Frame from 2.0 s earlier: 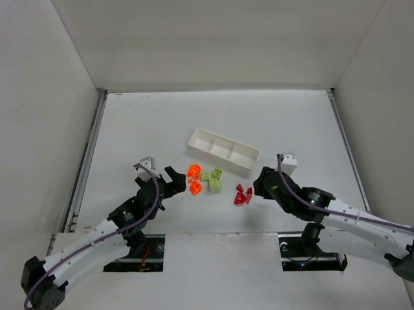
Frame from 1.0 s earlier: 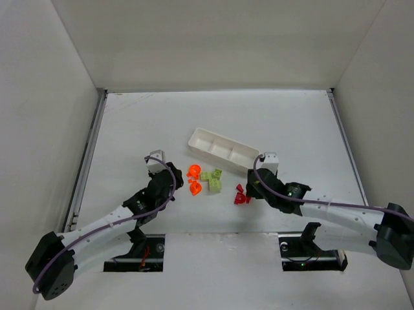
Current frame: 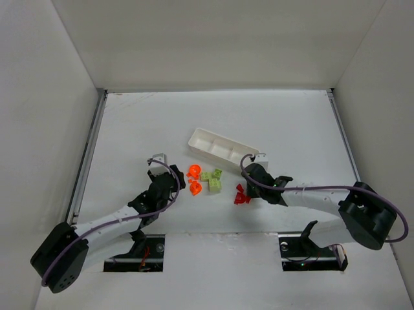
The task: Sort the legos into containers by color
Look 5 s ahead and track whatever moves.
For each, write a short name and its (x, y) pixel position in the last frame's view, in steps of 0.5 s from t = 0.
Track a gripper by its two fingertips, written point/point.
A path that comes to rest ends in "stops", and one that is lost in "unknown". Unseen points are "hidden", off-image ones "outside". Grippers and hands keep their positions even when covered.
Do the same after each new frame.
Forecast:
robot's left gripper: (169, 174)/(181, 172) (169, 175)/(182, 172) (170, 177)/(182, 175) (177, 178)/(186, 177) (187, 183)/(198, 184) (187, 186)/(199, 187) (191, 182)/(199, 182) (188, 180)/(197, 180) (187, 165)/(197, 164) (226, 149)/(235, 150) (243, 149)/(252, 151)
robot's right gripper: (248, 189)/(251, 189) (238, 160)/(241, 160) (223, 146)/(226, 146) (224, 147)/(230, 147) (223, 169)/(233, 167) (223, 166)/(234, 164) (222, 166)/(233, 164) (225, 164)/(236, 162) (241, 155)/(252, 156) (258, 152)/(269, 156) (263, 149)/(273, 154)

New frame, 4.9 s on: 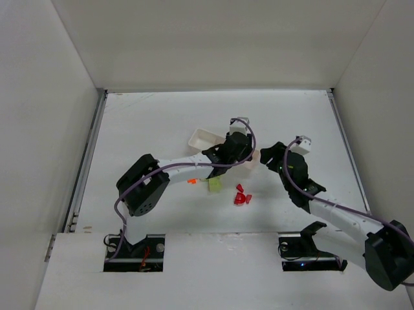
small lime green lego: (215, 190) (215, 190) (215, 190) hidden hidden (218, 160) stops
lime green lego brick: (215, 185) (215, 185) (215, 185) hidden hidden (213, 159) (213, 159) (211, 158) (209, 156) (209, 157) (205, 156)
lime green lego piece: (214, 181) (214, 181) (214, 181) hidden hidden (209, 158) (208, 157) (205, 156) (204, 154) (203, 154) (199, 153)
robot's left gripper: (243, 149)/(251, 150) (238, 147)/(251, 149) (198, 157)/(209, 157) (177, 174)/(189, 172) (178, 178)/(190, 176) (187, 170)/(199, 166) (196, 166)/(210, 166) (202, 162)/(210, 158) (203, 161)/(209, 157) (205, 159)/(209, 156) (202, 158)/(204, 156)
robot's right gripper: (262, 149)/(272, 154) (263, 150)/(272, 155) (216, 170)/(228, 167) (207, 183)/(219, 179) (210, 182)/(217, 180) (220, 154)/(225, 155) (218, 152)/(221, 155) (215, 152)/(217, 156) (214, 153)/(215, 157) (213, 153)/(214, 157) (218, 153)/(218, 156)

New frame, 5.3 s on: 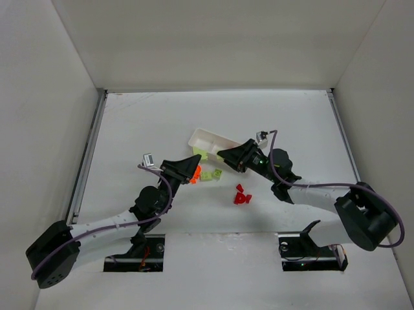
small lime green lego: (220, 158) (206, 135) (203, 138) (200, 142) stops
lime green lego brick: (203, 155) (191, 156) (189, 159) (188, 161) (190, 164) (196, 168) (201, 172) (202, 172) (206, 166) (203, 150) (202, 139)
lime green lego piece: (197, 152) (185, 154) (183, 156) (182, 158) (184, 160) (191, 164) (196, 168) (194, 169) (188, 169) stops
robot's left gripper: (196, 156)/(199, 154) (184, 159)/(188, 156) (180, 164)/(184, 161) (181, 164)/(185, 161) (184, 164)/(186, 160) (192, 171)/(192, 166) (196, 174)/(196, 168) (197, 174)/(196, 168) (184, 171)/(184, 165) (185, 172)/(186, 168) (185, 173)/(187, 169)
robot's right gripper: (218, 152)/(219, 156) (204, 131)/(209, 134) (203, 137)/(208, 139) (202, 135)/(209, 137) (204, 152)/(210, 155) (207, 165)/(212, 159) (199, 181)/(204, 172) (197, 176)/(200, 171) (205, 167)/(209, 163) (201, 134)/(207, 132) (202, 134)/(209, 133)

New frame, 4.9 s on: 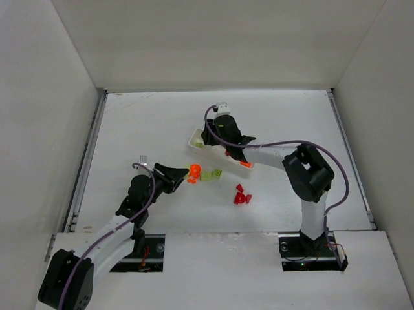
lime green lego piece: (187, 170) (188, 164) hidden hidden hidden (207, 141) hidden hidden hidden hidden (207, 141)
robot's left gripper: (185, 174)/(187, 169) (187, 164)/(190, 160) (200, 142)/(206, 139) (203, 140)/(210, 139) (198, 141)/(208, 140) (189, 143)/(196, 142) (164, 173)/(174, 169) (158, 175)/(168, 171) (157, 175)/(167, 170) (158, 174)/(167, 170) (169, 175)/(175, 174)
robot's right gripper: (203, 135)/(209, 134) (204, 134)/(213, 132) (230, 144)/(234, 144) (233, 148)/(238, 147) (231, 148)/(240, 147) (219, 157)/(223, 156) (190, 167)/(206, 161) (188, 168)/(202, 163) (190, 171)/(199, 167) (195, 154)/(205, 151) (237, 151)/(247, 151)

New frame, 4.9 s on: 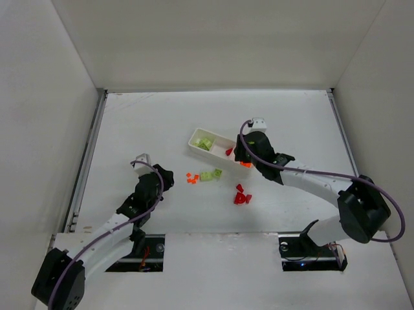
round red lego: (240, 199) (240, 199) (240, 199) hidden hidden hidden hidden (220, 154) hidden hidden (217, 150)
robot's left gripper: (165, 174)/(171, 172) (200, 182)/(207, 183) (222, 196)/(234, 200) (236, 201)/(246, 206) (234, 198)/(245, 204) (237, 198)/(241, 201) (230, 198)/(234, 200) (215, 152)/(219, 152) (220, 147)/(225, 148) (218, 146)/(226, 147) (184, 153)/(192, 152)
robot's right gripper: (235, 150)/(245, 149) (238, 150)/(247, 150) (235, 153)/(249, 152) (237, 151)/(251, 151) (235, 149)/(249, 150) (235, 149)/(249, 150) (240, 148)/(254, 150) (247, 146)/(261, 150) (247, 146)/(261, 149) (249, 148)/(255, 150) (216, 161)/(226, 159)

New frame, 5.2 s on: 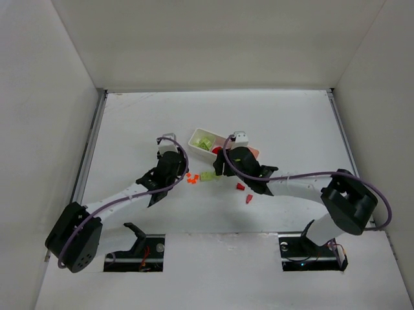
square lime green lego: (217, 173) hidden hidden hidden hidden hidden (199, 139) stops
robot's left gripper: (177, 160)/(185, 159) (177, 163)/(185, 162) (178, 163)/(186, 161) (179, 164)/(188, 162) (179, 166)/(189, 165) (181, 168)/(191, 167) (189, 169)/(201, 170) (202, 170)/(215, 173) (199, 173)/(212, 177) (206, 173)/(219, 177) (211, 176)/(223, 180)
robot's right gripper: (214, 164)/(227, 162) (210, 167)/(223, 167) (214, 169)/(221, 169) (215, 165)/(222, 165) (200, 130)/(207, 131) (196, 132)/(204, 132) (215, 133)/(222, 133) (237, 150)/(245, 150) (238, 147)/(249, 149) (237, 147)/(248, 149) (241, 145)/(252, 148)

